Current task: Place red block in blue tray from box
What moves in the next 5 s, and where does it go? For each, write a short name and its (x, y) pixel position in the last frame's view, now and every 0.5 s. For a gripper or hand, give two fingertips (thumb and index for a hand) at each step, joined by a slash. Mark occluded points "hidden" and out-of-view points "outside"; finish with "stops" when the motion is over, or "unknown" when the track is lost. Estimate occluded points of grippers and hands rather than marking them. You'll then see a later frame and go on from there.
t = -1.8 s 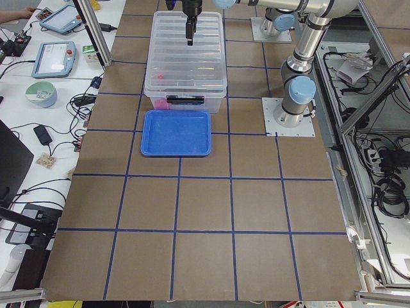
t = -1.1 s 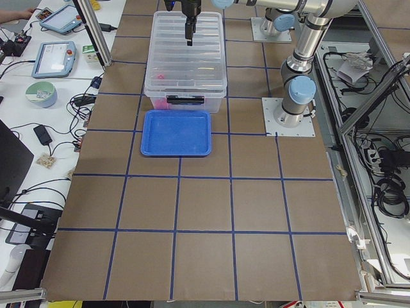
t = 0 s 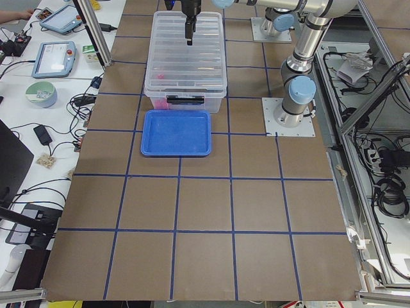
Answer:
clear plastic box lid: (186, 52) (187, 41) (188, 30) (188, 22) stops
human hand: (31, 14)/(35, 10) (31, 14)/(35, 10) (31, 14)/(35, 10) (31, 15)/(34, 12) (26, 22)/(27, 22) (22, 29)/(20, 31) (19, 35)/(14, 39) stops
robot's left gripper: (190, 46)/(193, 33) (190, 46)/(193, 33) (190, 46)/(193, 34) (190, 46)/(193, 34) (191, 50)/(193, 38) (191, 66)/(193, 53) (194, 80)/(195, 68) (199, 89)/(199, 77) (202, 94)/(202, 82) (203, 98)/(202, 86) (202, 102)/(201, 91)
robot's right gripper: (193, 16)/(192, 6) (192, 11)/(191, 0) outside outside outside outside stops

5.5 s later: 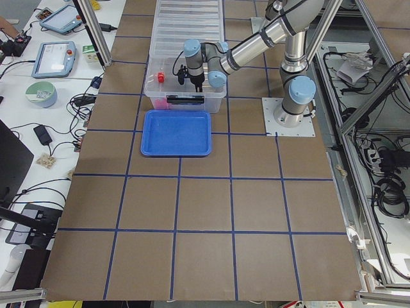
clear plastic box lid: (188, 21) (188, 21) (188, 21) (188, 21) (188, 21) (188, 21) (188, 21) (188, 23) (188, 24) (188, 26) (187, 40)
red block: hidden hidden (190, 78) (186, 92) (182, 106) (181, 127) (181, 134) stops
robot's left gripper: (201, 100)/(201, 94) (195, 92)/(195, 87) (189, 73)/(189, 68) (183, 79)/(184, 73) (181, 111)/(182, 105) (180, 131)/(181, 126) (180, 138)/(181, 132) (175, 129)/(178, 114) (175, 77)/(179, 63) (184, 42)/(188, 30) (187, 44)/(191, 32)
robot's right gripper: outside outside outside outside outside outside outside outside outside outside (193, 6)/outside

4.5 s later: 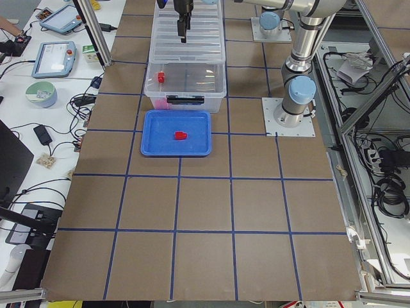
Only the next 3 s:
clear plastic box lid: (188, 26) (187, 40) (186, 50) stops
robot's right gripper: outside (193, 5)/outside (192, 12)/(192, 4) (189, 7)/outside outside outside outside

